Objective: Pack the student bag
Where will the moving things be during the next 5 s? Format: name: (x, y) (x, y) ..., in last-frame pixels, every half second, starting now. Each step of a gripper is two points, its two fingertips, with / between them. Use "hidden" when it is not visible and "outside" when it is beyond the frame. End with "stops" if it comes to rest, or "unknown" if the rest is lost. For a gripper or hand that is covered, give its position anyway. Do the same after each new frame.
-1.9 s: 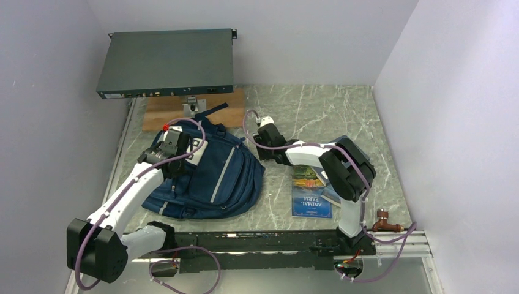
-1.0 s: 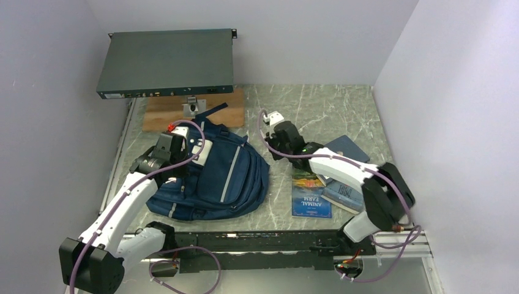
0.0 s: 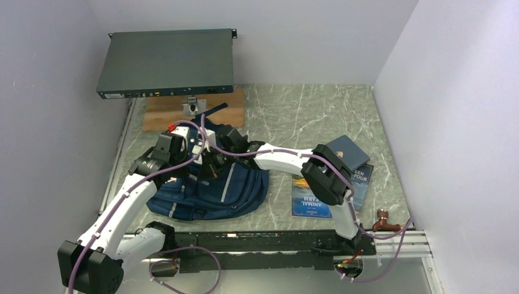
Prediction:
right gripper: (213, 177)/(217, 175) (209, 181)/(213, 181) (206, 183)/(211, 184) (208, 182)/(213, 184) (206, 182)/(210, 184) (199, 178)/(203, 181) (198, 179)/(203, 182) (201, 183)/(206, 186) (203, 185)/(208, 187) (204, 184)/(209, 186) (199, 181)/(204, 183)

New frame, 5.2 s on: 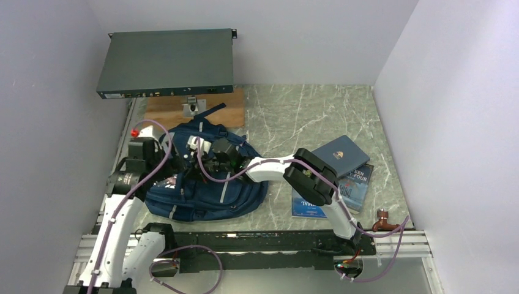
left gripper: (178, 172)/(182, 164) (155, 166)/(160, 155) (153, 168)/(158, 156) (154, 169)/(160, 157) (156, 168)/(163, 155) (164, 179)/(170, 167) (168, 184)/(176, 173) (168, 185)/(177, 173) (168, 184)/(177, 172) (164, 179)/(173, 167) (155, 172)/(163, 159)
right gripper: (189, 177)/(194, 180) (182, 177)/(187, 180) (191, 184)/(197, 187) (183, 179)/(188, 181) (177, 187)/(183, 190) (188, 178)/(194, 180) (192, 176)/(197, 178) (184, 178)/(189, 180) (182, 180)/(187, 181) (182, 183)/(189, 184) (185, 187)/(190, 190)

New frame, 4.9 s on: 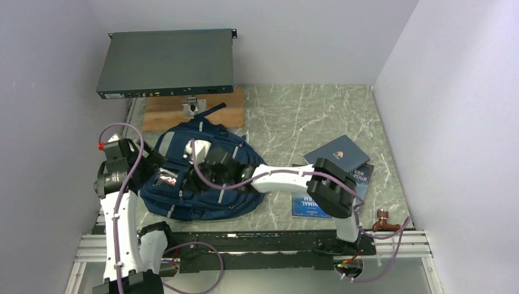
left gripper: (157, 172)/(165, 159) (152, 172)/(160, 159) (143, 178)/(151, 158) (143, 183)/(151, 160) (147, 185)/(157, 163) (153, 187)/(163, 167) stops
right gripper: (184, 188)/(190, 192) (186, 184)/(192, 187) (185, 181)/(190, 183) (180, 185)/(186, 187) (181, 188)/(187, 190) (192, 192)/(198, 194) (194, 198)/(198, 195) (190, 200)/(194, 196) (189, 202)/(193, 198) (192, 200)/(196, 197) (195, 196)/(200, 195)

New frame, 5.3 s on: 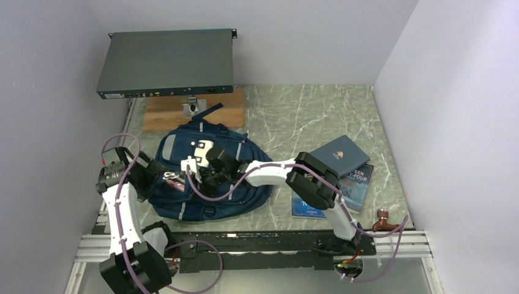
left gripper: (155, 188)/(165, 168) (155, 189)/(166, 169) (162, 194)/(172, 178) (170, 199)/(178, 186) (172, 202)/(180, 191) (170, 201)/(178, 191) (173, 198)/(182, 187) (175, 197)/(185, 186) (173, 195)/(182, 184) (179, 190)/(189, 178) (204, 183)/(217, 173)
right gripper: (197, 192)/(202, 194) (191, 191)/(196, 192) (190, 189)/(196, 190) (190, 188)/(196, 188) (189, 186)/(195, 186) (188, 180)/(193, 180) (187, 176)/(193, 177) (188, 172)/(194, 173) (196, 166)/(203, 169) (223, 170)/(230, 171) (255, 177)/(257, 170)

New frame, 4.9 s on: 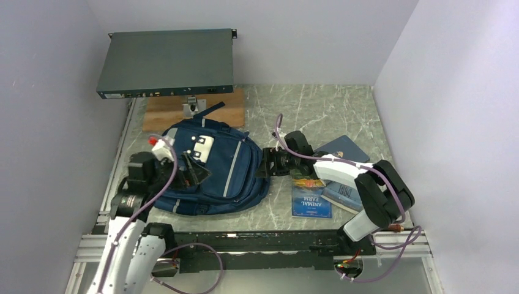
navy blue backpack: (209, 169) (196, 171) (200, 175) (201, 175) (186, 176) (181, 180) (182, 182) (183, 184) (183, 185) (185, 185) (195, 178)
left gripper: (196, 184)/(211, 173) (240, 179)/(246, 175) (237, 186)/(244, 184) (240, 192)/(247, 189) (218, 185)/(226, 180) (190, 186)/(195, 182) (189, 190)/(194, 185) (190, 192)/(195, 187) (191, 193)/(196, 188) (196, 192)/(201, 187) (212, 182)/(217, 177)
right gripper: (256, 175)/(259, 167) (250, 189)/(251, 182) (261, 184)/(263, 179) (267, 178)/(269, 175) (258, 169)/(259, 166) (241, 156)/(242, 153) (230, 155)/(232, 149) (226, 156)/(229, 147) (225, 158)/(227, 147) (230, 151)/(233, 142) (249, 131)/(250, 128)

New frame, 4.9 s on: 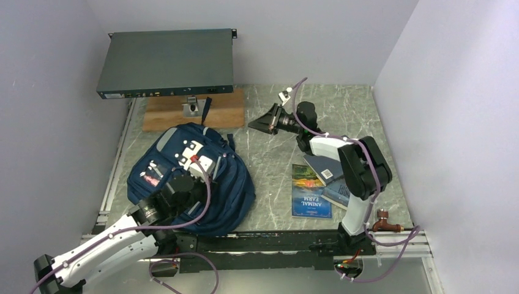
navy blue backpack: (191, 180) (206, 172) (208, 176) (210, 173) (215, 169) (217, 168) (217, 170) (206, 174) (190, 181) stops
left gripper: (211, 187)/(216, 182) (216, 168)/(221, 163) (226, 178)/(231, 173) (229, 189)/(232, 174) (230, 173)/(237, 157) (239, 157)/(246, 149) (233, 160)/(238, 155) (222, 165)/(226, 160) (210, 174)/(215, 168) stops
right gripper: (247, 126)/(249, 123) (252, 148)/(251, 141) (257, 168)/(257, 160) (254, 166)/(255, 160) (256, 165)/(257, 160) (258, 166)/(259, 161) (254, 169)/(256, 165) (246, 165)/(248, 161) (239, 159)/(240, 155) (240, 165)/(241, 156) (238, 177)/(237, 164)

